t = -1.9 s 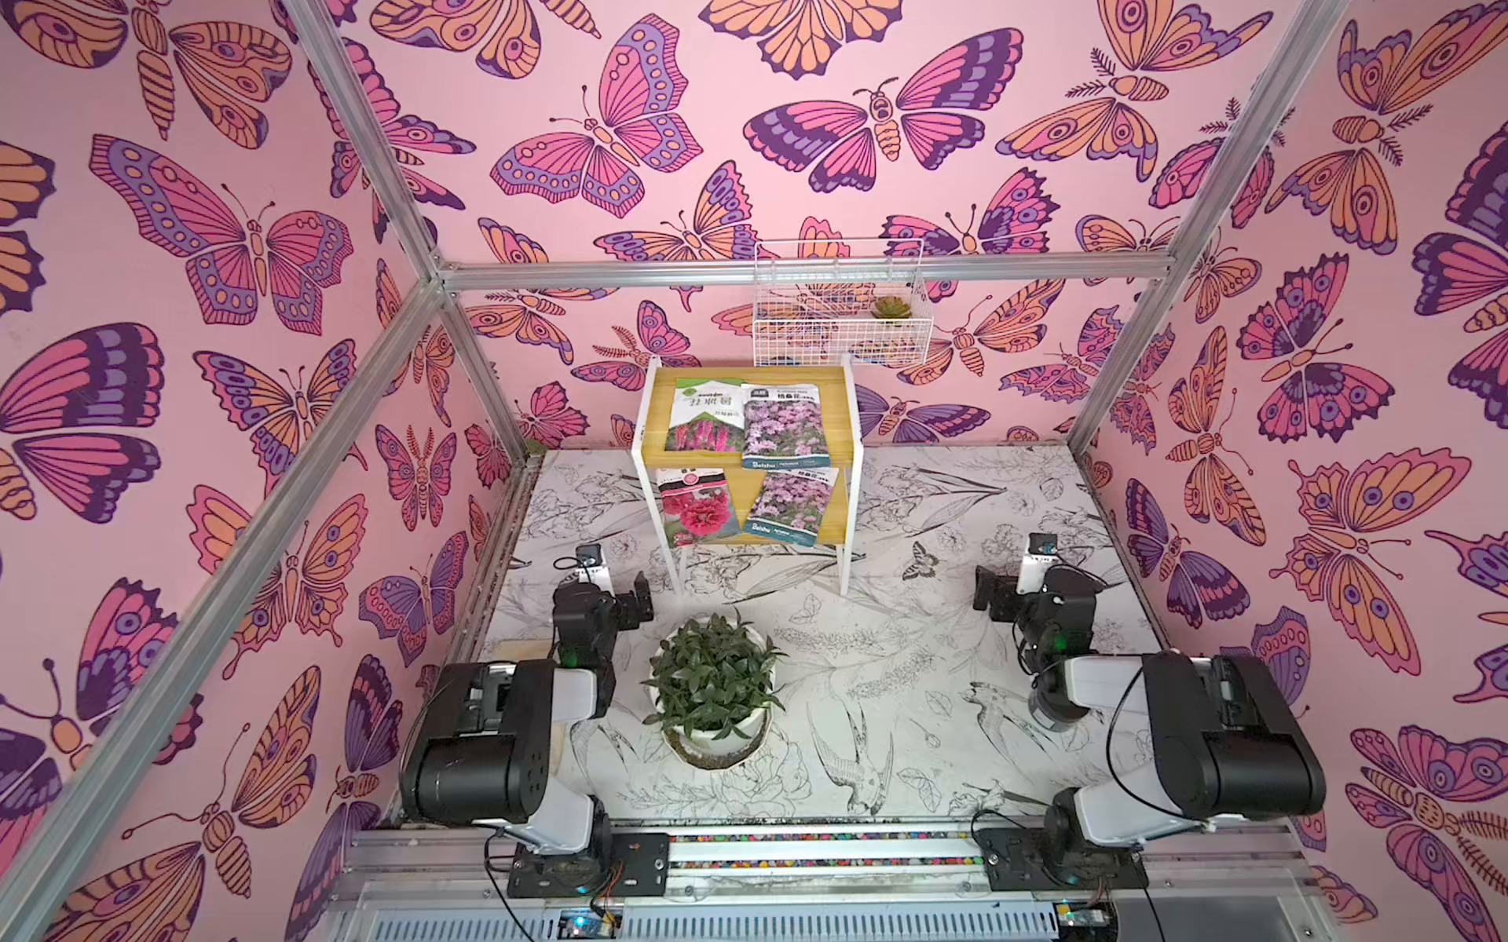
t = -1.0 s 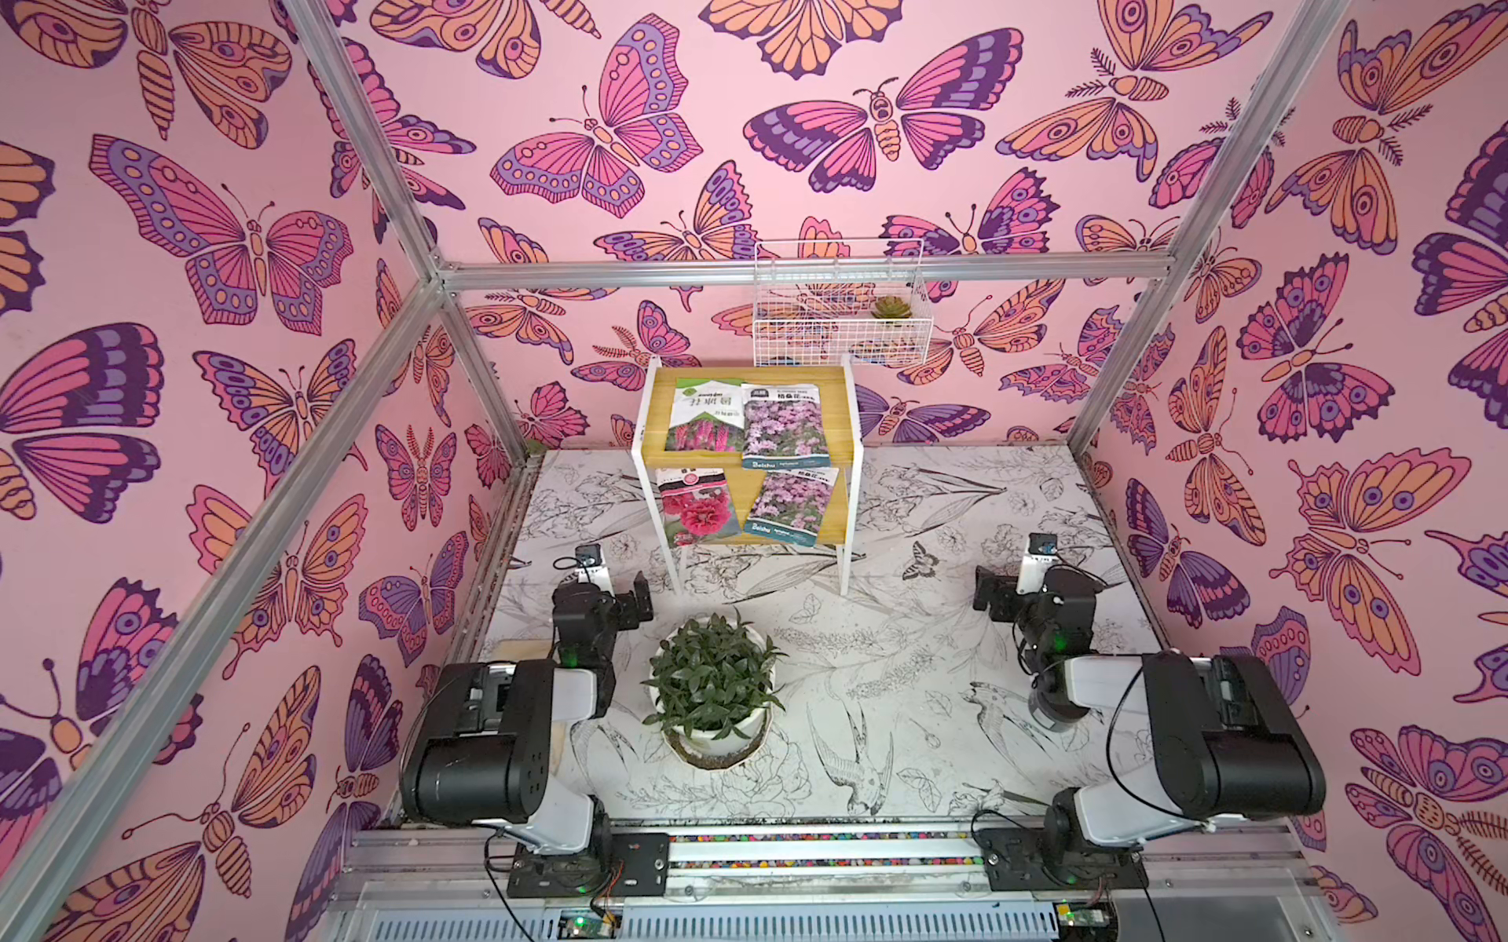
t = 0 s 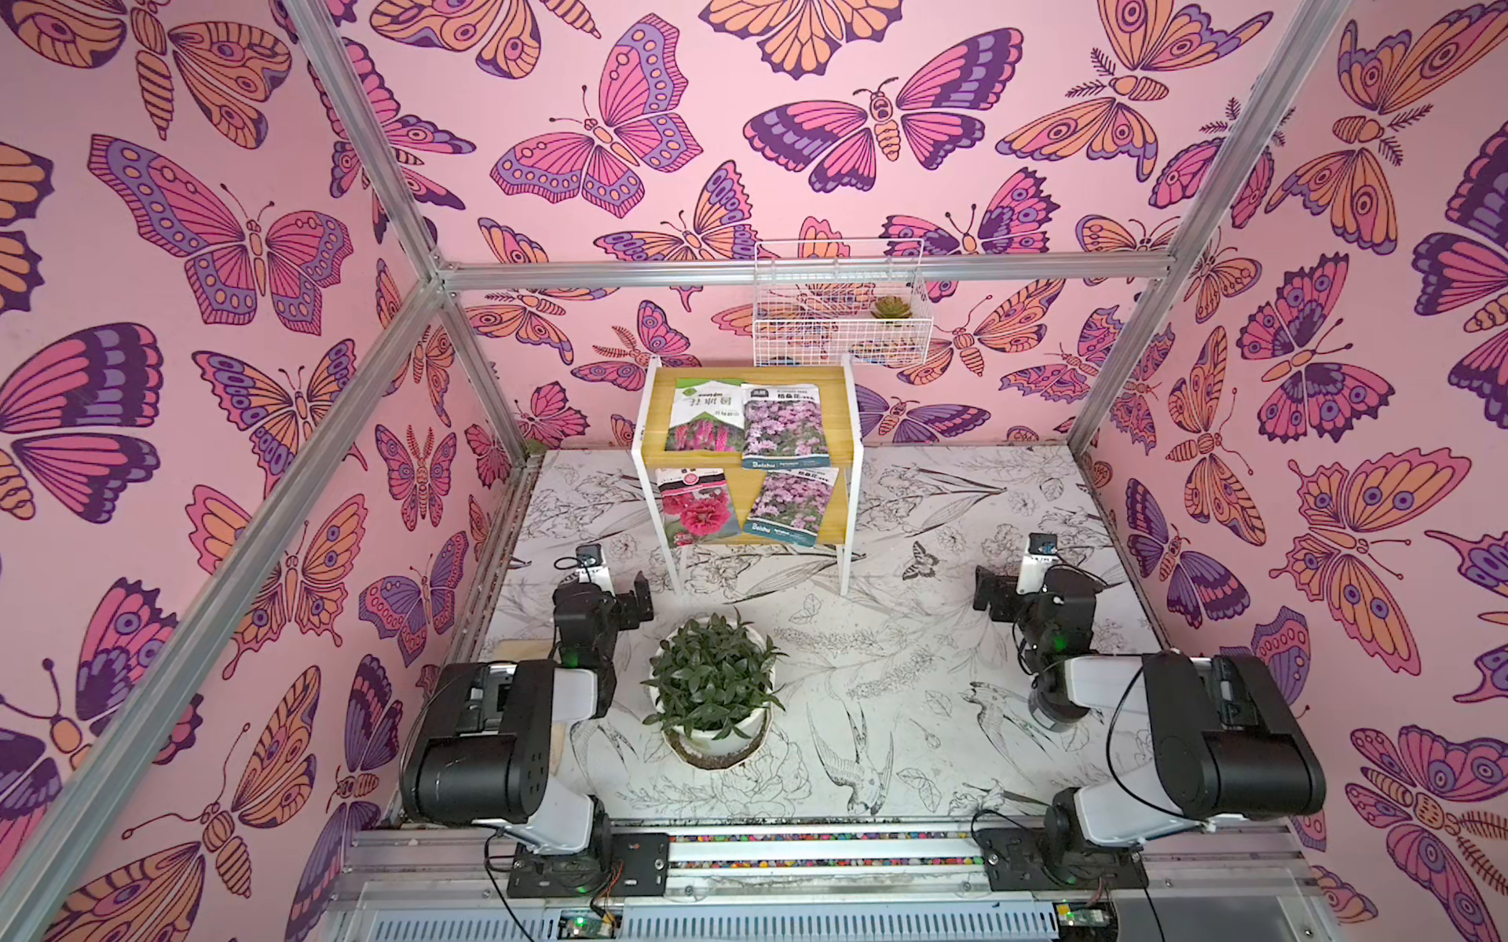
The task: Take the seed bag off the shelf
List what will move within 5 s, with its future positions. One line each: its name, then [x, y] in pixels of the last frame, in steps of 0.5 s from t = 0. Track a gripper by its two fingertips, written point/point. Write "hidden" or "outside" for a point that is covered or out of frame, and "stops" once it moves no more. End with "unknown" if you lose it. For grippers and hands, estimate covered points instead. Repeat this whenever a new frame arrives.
purple flower seed bag: [785, 426] [785, 426] [785, 426] [785, 426] [785, 426] [785, 426] [786, 426] [789, 426] hidden [893, 443] [950, 433]
robot's left gripper: [584, 580]/[642, 574] [585, 580]/[642, 575] [580, 581]/[630, 573] [528, 515]/[579, 500] [617, 537]/[649, 522] [635, 563]/[662, 551] [640, 567]/[666, 555] stops
robot's right gripper: [978, 571]/[1033, 573] [978, 571]/[1033, 573] [952, 515]/[1011, 509] [868, 540]/[924, 511] [760, 506]/[812, 451] [732, 506]/[765, 445] [752, 480]/[763, 457] [760, 464]/[761, 464] [790, 461]/[790, 460] [902, 429]/[903, 429] [990, 415]/[991, 415]

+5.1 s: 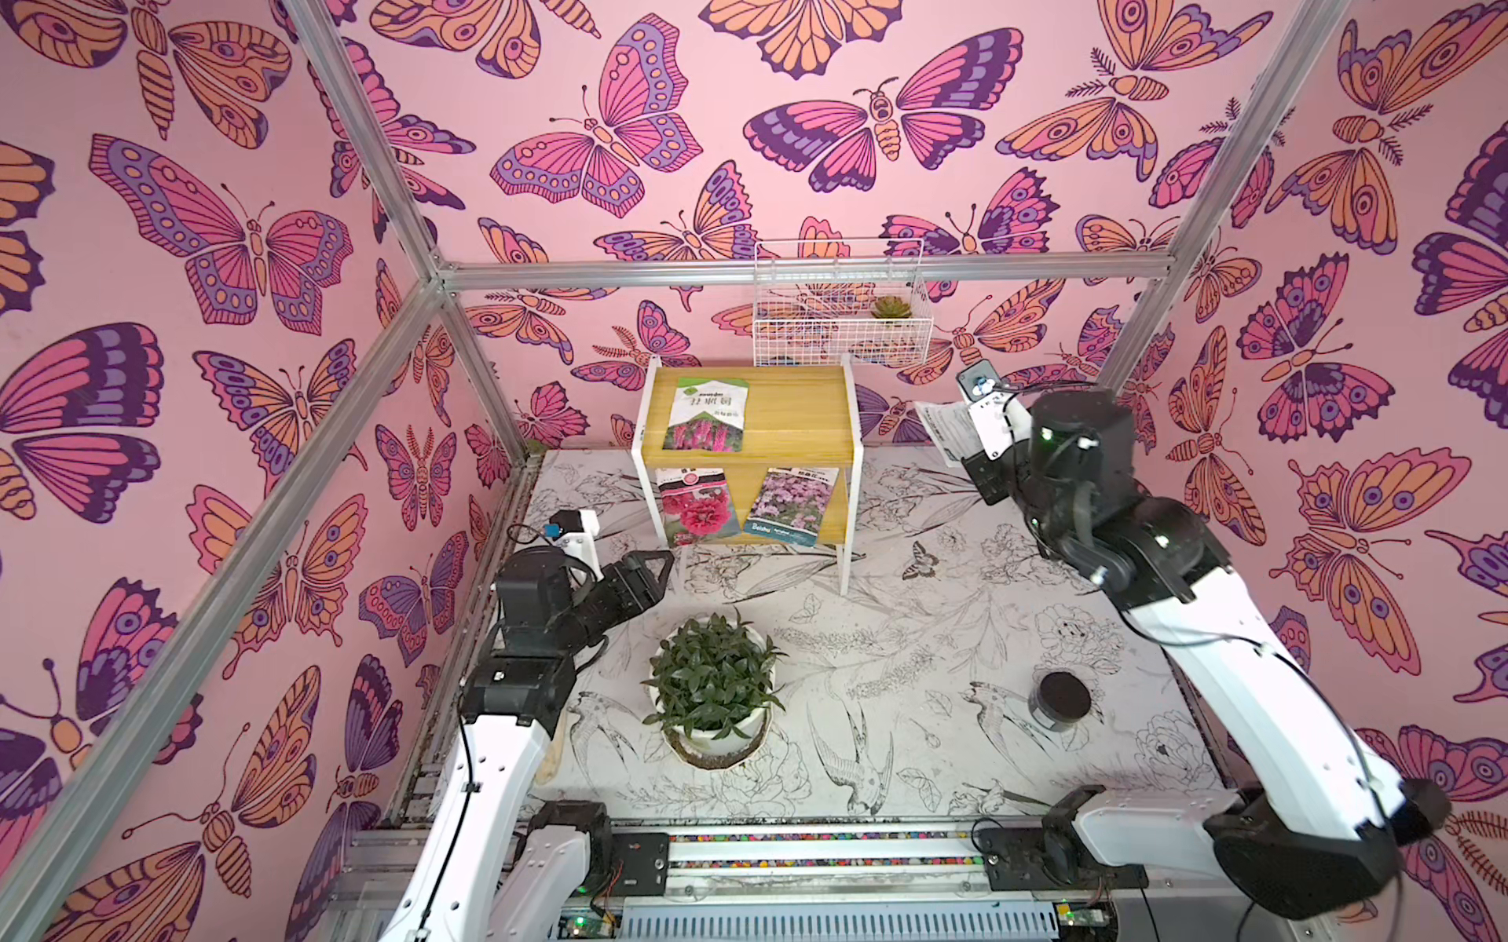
purple flower seed bag: [959, 431] [934, 489] [907, 487] [912, 494] hidden [917, 528] [917, 528] hidden hidden hidden hidden
white and green seed bag: [707, 417] [707, 417] [707, 417] [707, 417] [707, 417] [707, 417] [707, 417] [707, 417] [705, 417] [693, 419] [741, 433]
robot's right gripper: [985, 418]/[986, 418] [937, 475]/[937, 474] [923, 456]/[924, 455] [913, 462]/[913, 462] [890, 544]/[891, 543] [892, 546]/[916, 523] [857, 407]/[902, 357] [698, 488]/[717, 434] [692, 485]/[709, 433] [701, 459]/[704, 452] [734, 472]/[734, 471]

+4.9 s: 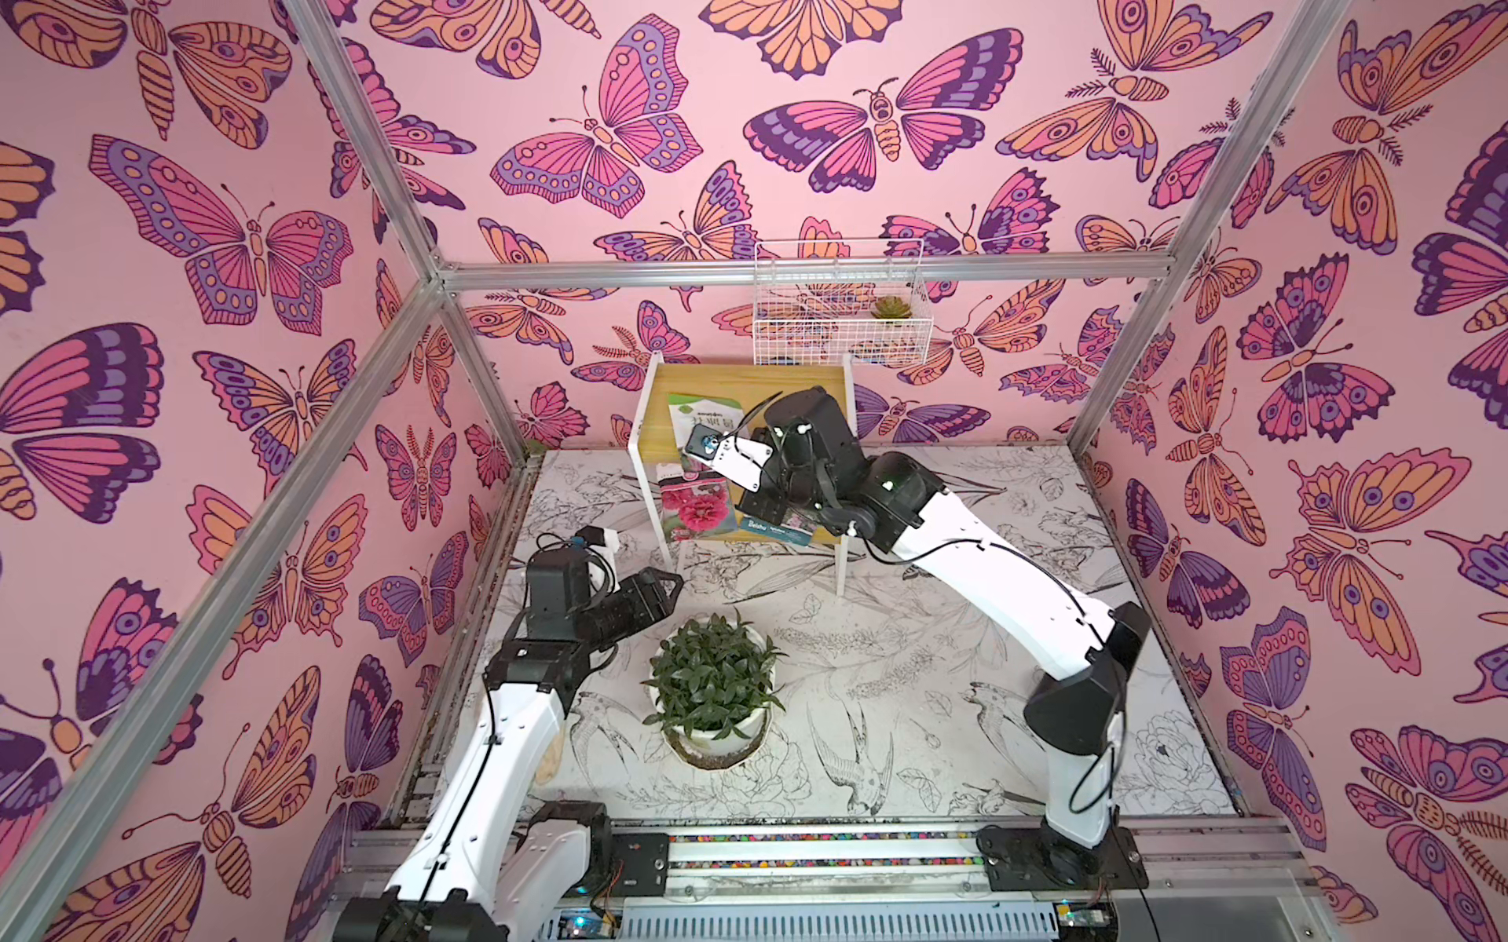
white and green seed bag: [712, 431] [933, 447] hidden hidden [914, 608] stops
robot's left gripper: [653, 595]/[681, 580] [651, 593]/[680, 577] [651, 593]/[680, 578] [651, 594]/[680, 579] [650, 594]/[679, 578] [649, 594]/[679, 578] [629, 594]/[662, 574] [605, 599]/[637, 573] stops
robot's right gripper: [725, 468]/[725, 467] [961, 496]/[962, 496] [912, 563]/[912, 562] [907, 588]/[908, 588] [896, 619]/[913, 606] [795, 501]/[814, 475] [716, 589]/[724, 563] [668, 577]/[674, 552] [668, 552]/[669, 548] [690, 562]/[691, 557] [681, 560]/[691, 523]

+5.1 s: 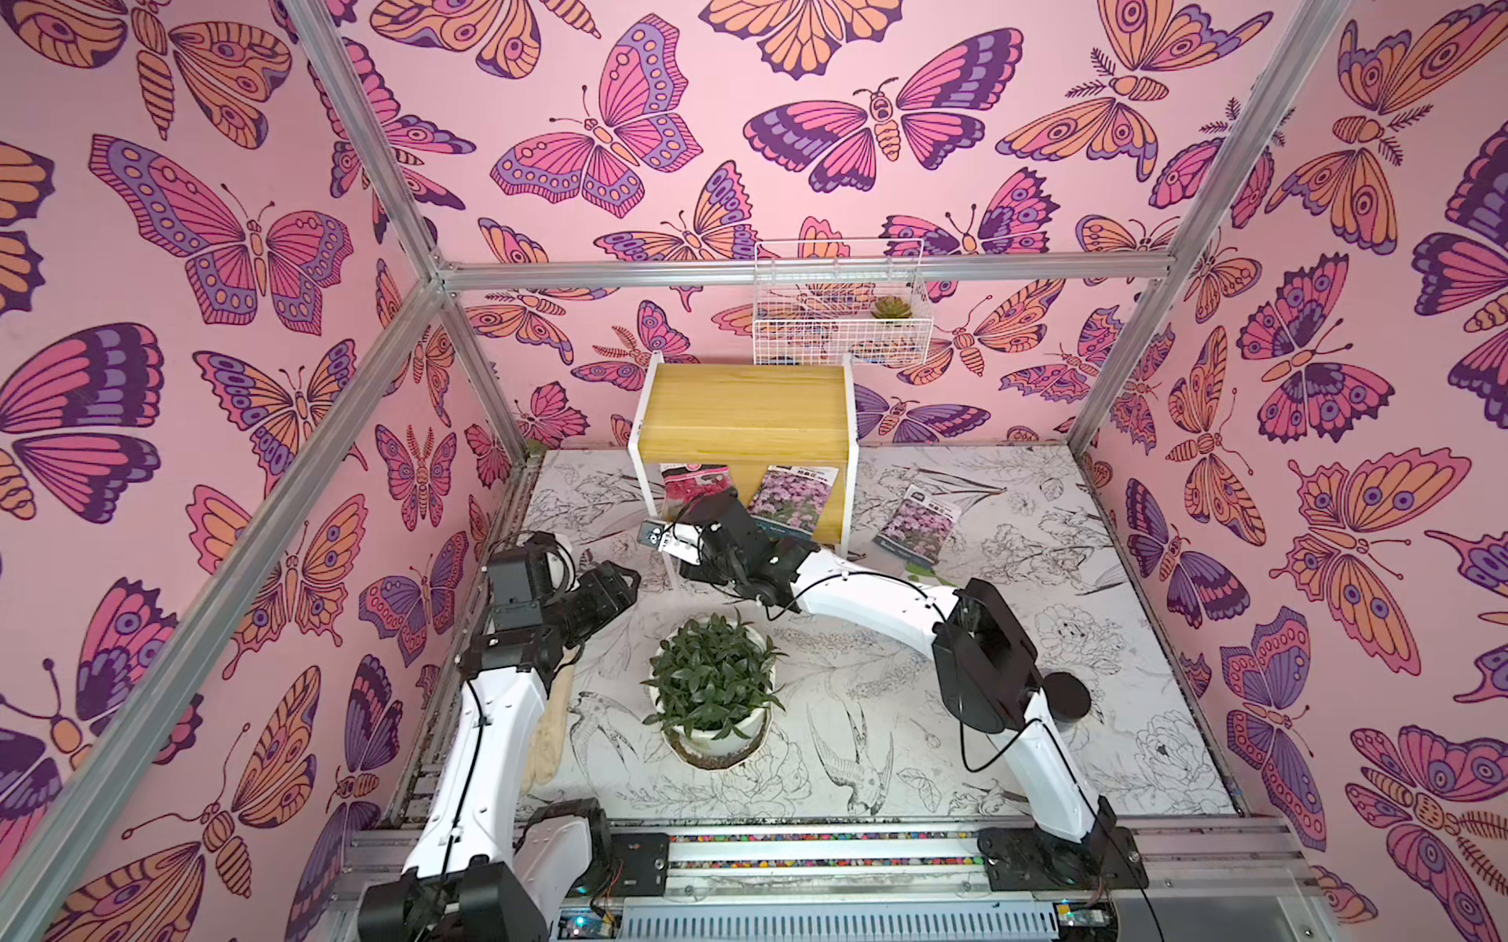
red flower seed bag: [697, 487] [693, 492] [709, 532] hidden hidden hidden [862, 699] stops
purple flower seed bag: [789, 499] [789, 499] [789, 499] [789, 499] [789, 499] [789, 499] [789, 499] [789, 499] [789, 499] [784, 520] [793, 558]
robot's right gripper: [684, 551]/[695, 514] [686, 532]/[688, 528] [713, 563]/[713, 562] [883, 575]/[884, 575] [880, 661]/[880, 660] [857, 695]/[863, 684] [823, 678]/[844, 635] [776, 581]/[793, 542] [766, 570]/[782, 528] [775, 548]/[775, 548] [791, 552]/[791, 551]

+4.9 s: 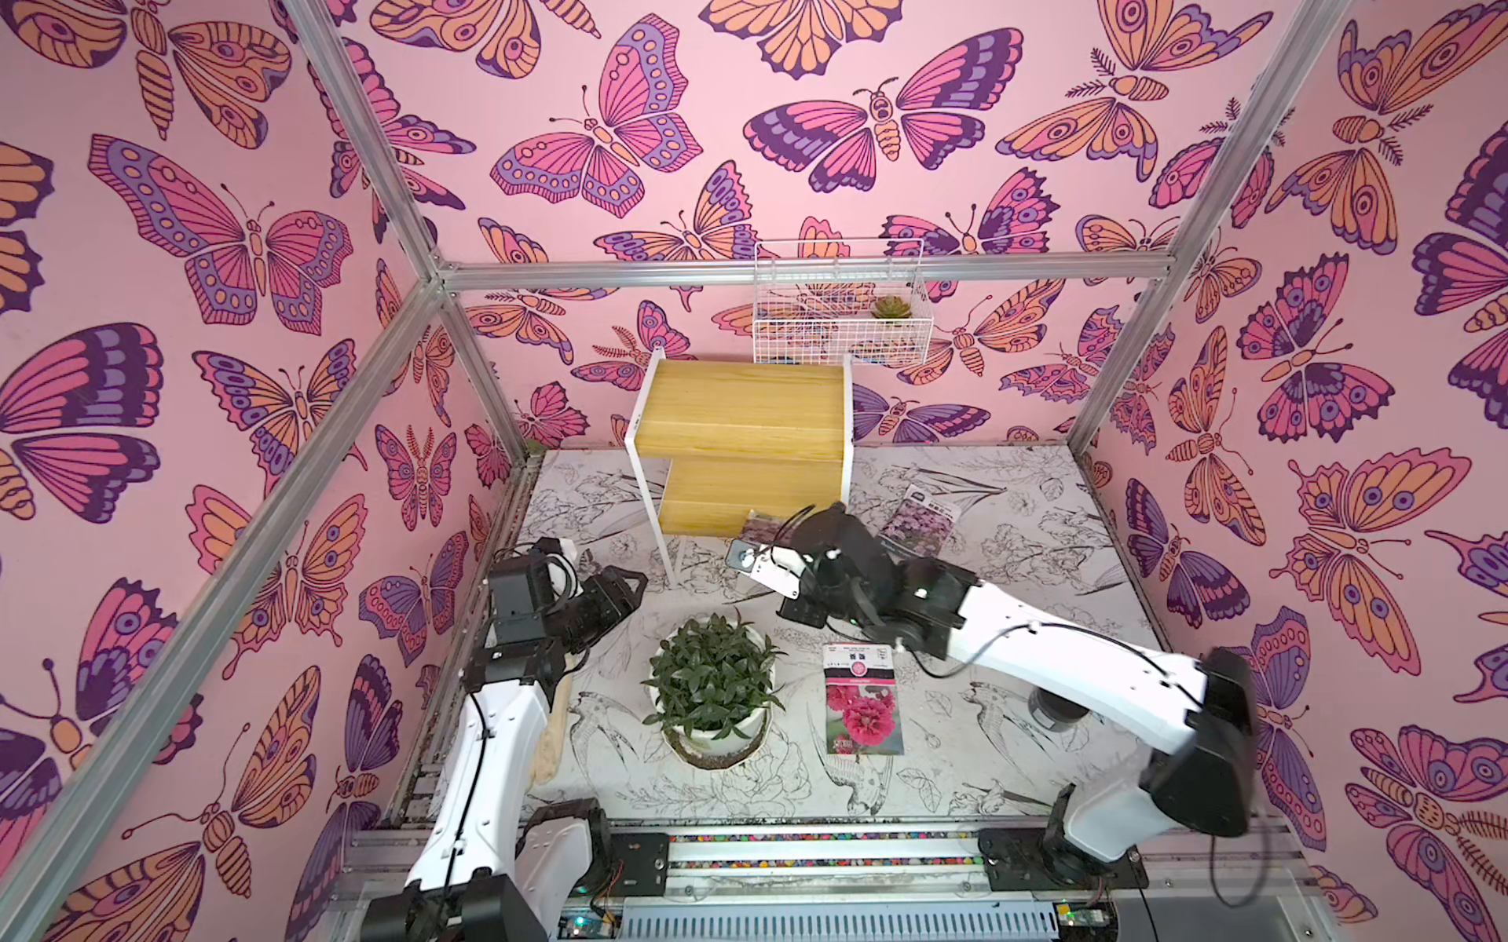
purple flower seed bag: [775, 551] [865, 584] [992, 532] hidden [992, 539] hidden [1011, 537] [992, 554] [985, 562] [994, 564] [1001, 565]
robot's left gripper: [618, 601]/[645, 578] [618, 600]/[645, 577] [620, 600]/[646, 576] [620, 598]/[647, 575] [620, 598]/[646, 575] [620, 598]/[647, 575] [622, 595]/[648, 572] [621, 593]/[647, 571] [621, 593]/[647, 571] [596, 589]/[638, 564] [572, 568]/[626, 555]
robot's right gripper: [773, 565]/[773, 564] [908, 556]/[908, 556] [1031, 505]/[1031, 505] [1014, 515]/[1014, 515] [995, 534]/[996, 534] [1054, 508]/[1055, 508] [1016, 534]/[1016, 534] [988, 556]/[990, 555] [970, 571]/[989, 559] [953, 538]/[1004, 522] [974, 580]/[1025, 581]

